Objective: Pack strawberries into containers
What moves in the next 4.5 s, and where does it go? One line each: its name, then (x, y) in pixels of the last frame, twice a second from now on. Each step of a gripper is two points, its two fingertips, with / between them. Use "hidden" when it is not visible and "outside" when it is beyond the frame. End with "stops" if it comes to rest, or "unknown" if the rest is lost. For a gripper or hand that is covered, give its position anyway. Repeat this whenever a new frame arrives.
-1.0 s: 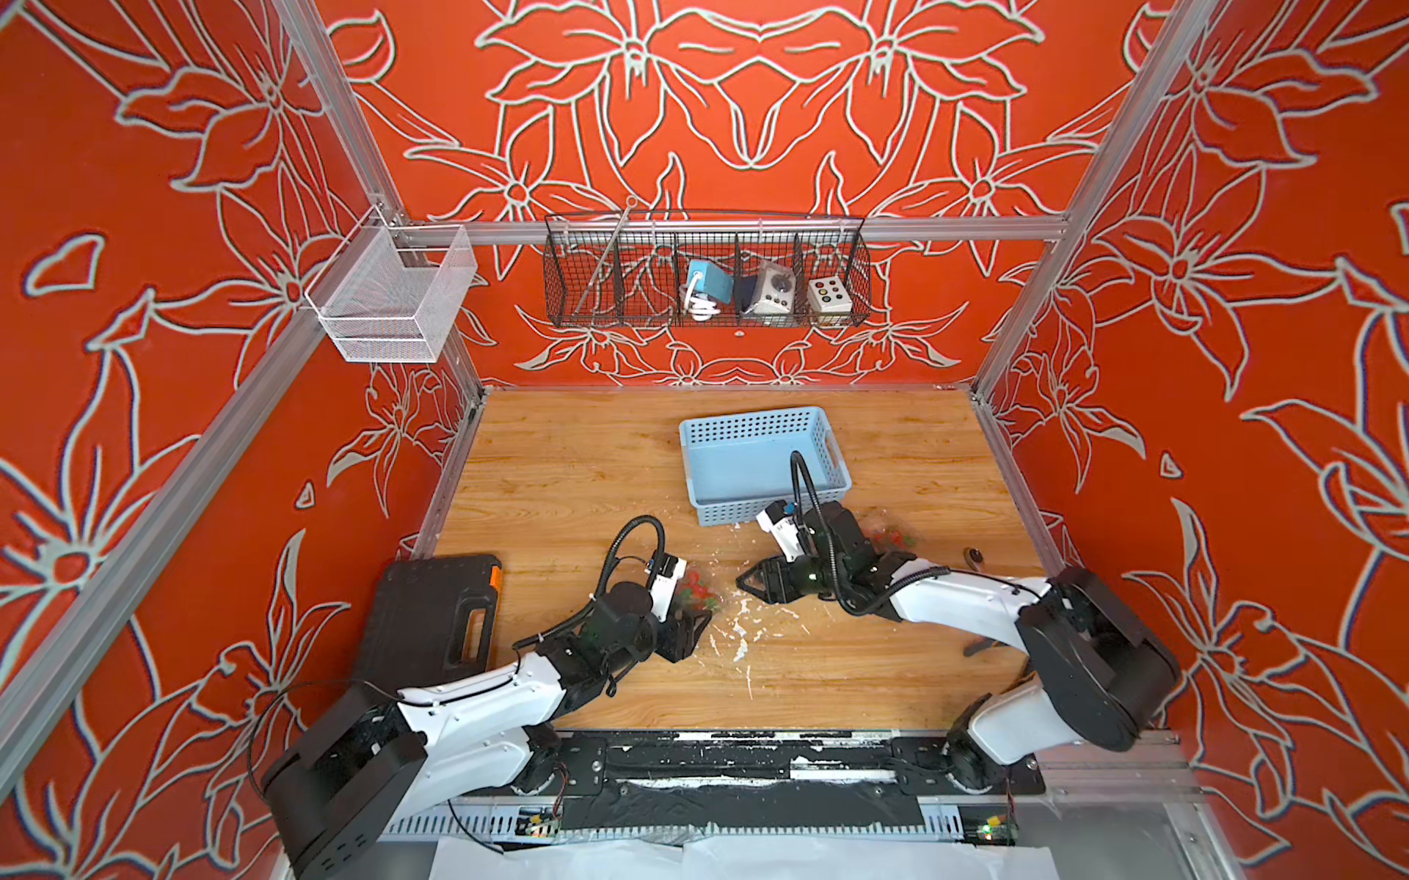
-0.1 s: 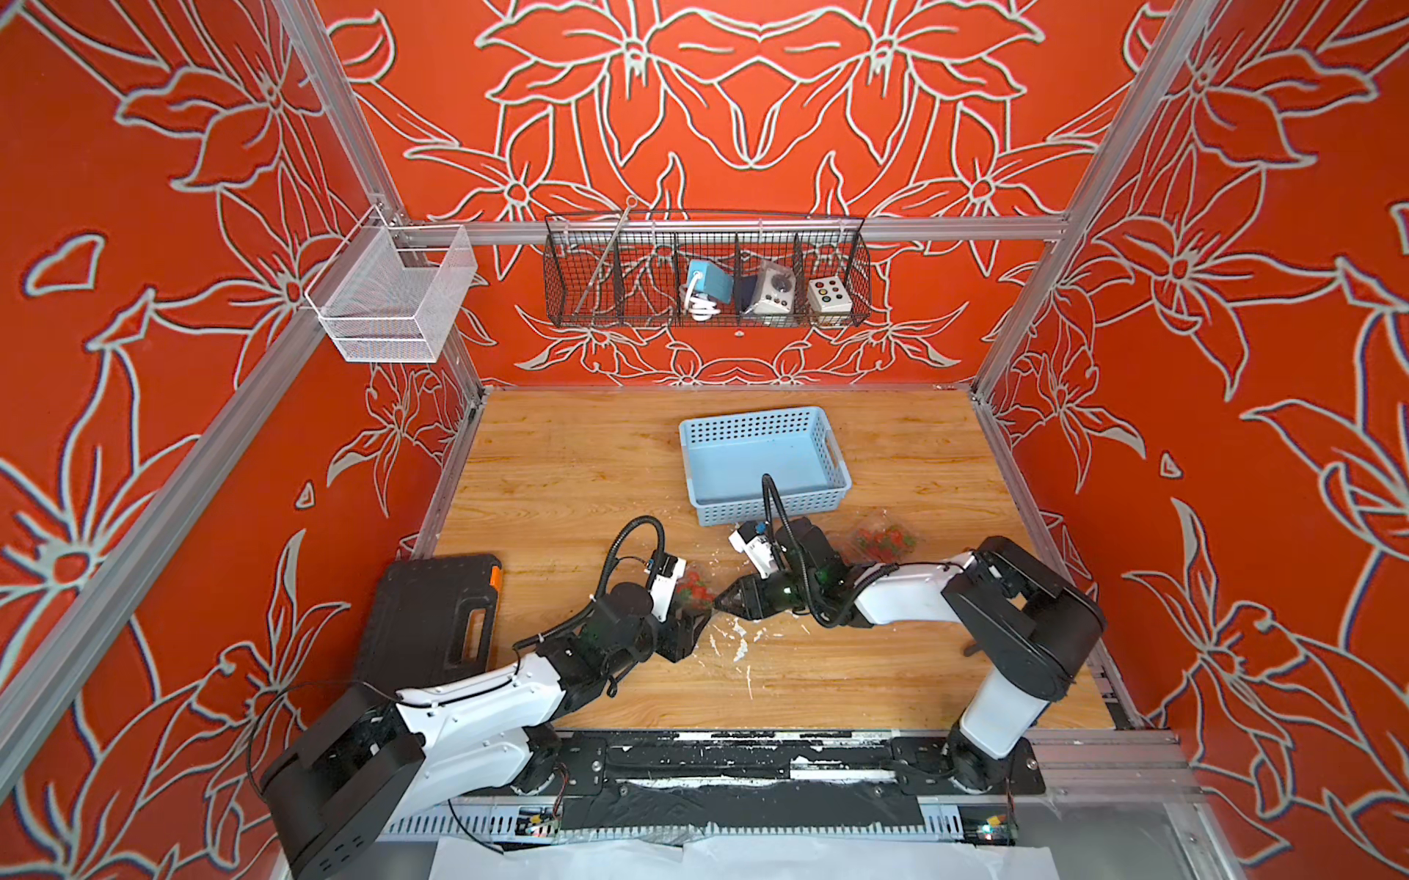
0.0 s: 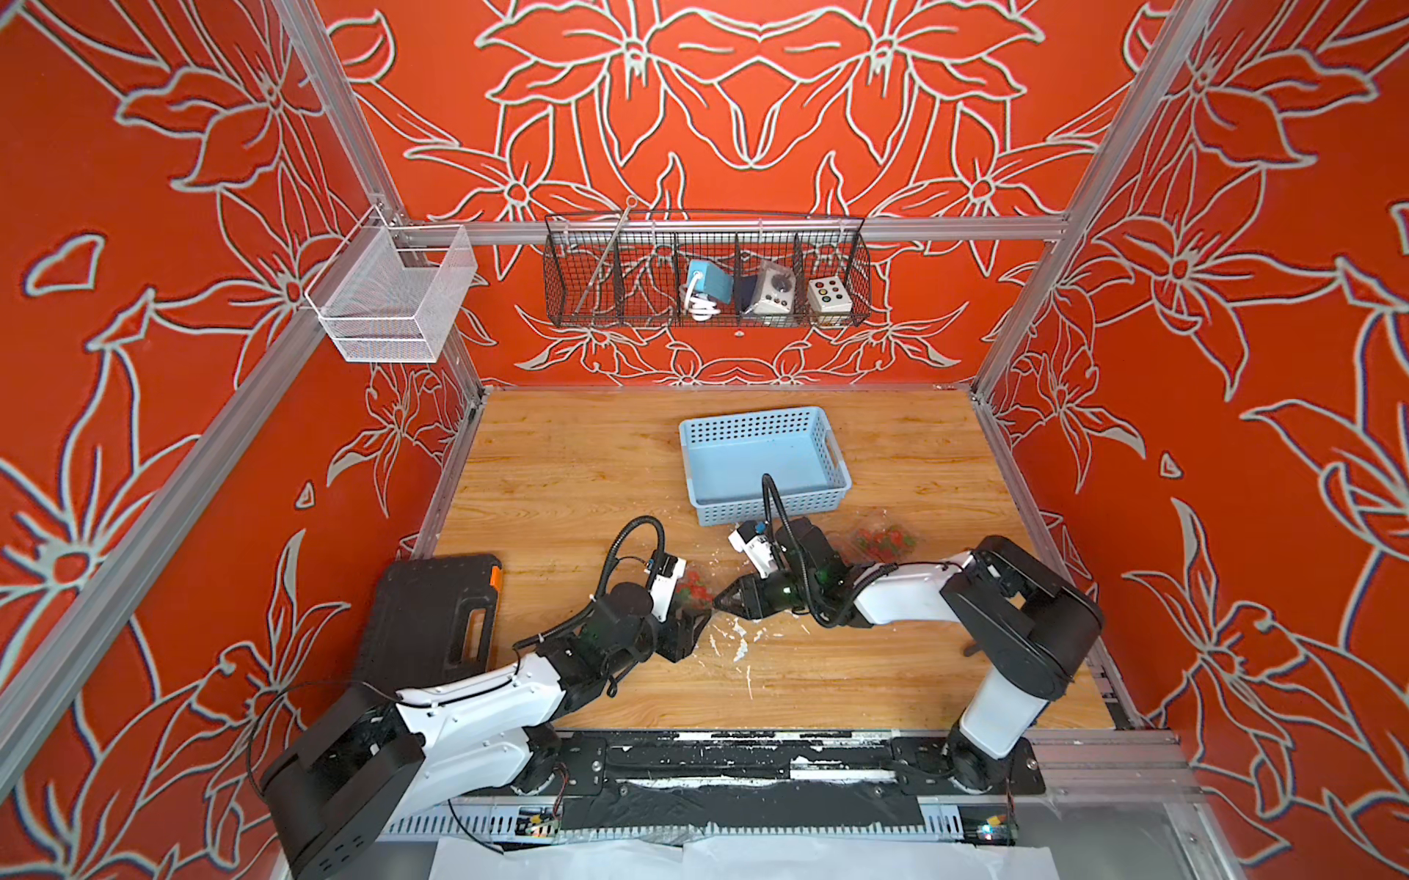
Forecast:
robot's left gripper: (687, 598)/(711, 612) (687, 598)/(711, 612) (687, 600)/(711, 613) (685, 601)/(709, 614) (676, 594)/(705, 607) (580, 519)/(631, 515) (532, 511)/(585, 499) (533, 523)/(586, 515) (545, 512)/(597, 509) (542, 525)/(595, 523)
robot's right gripper: (714, 607)/(723, 606) (712, 609)/(721, 607) (712, 611)/(718, 609) (711, 612)/(722, 610) (716, 611)/(730, 607) (833, 488)/(886, 487) (910, 513)/(964, 520) (908, 503)/(961, 508) stops

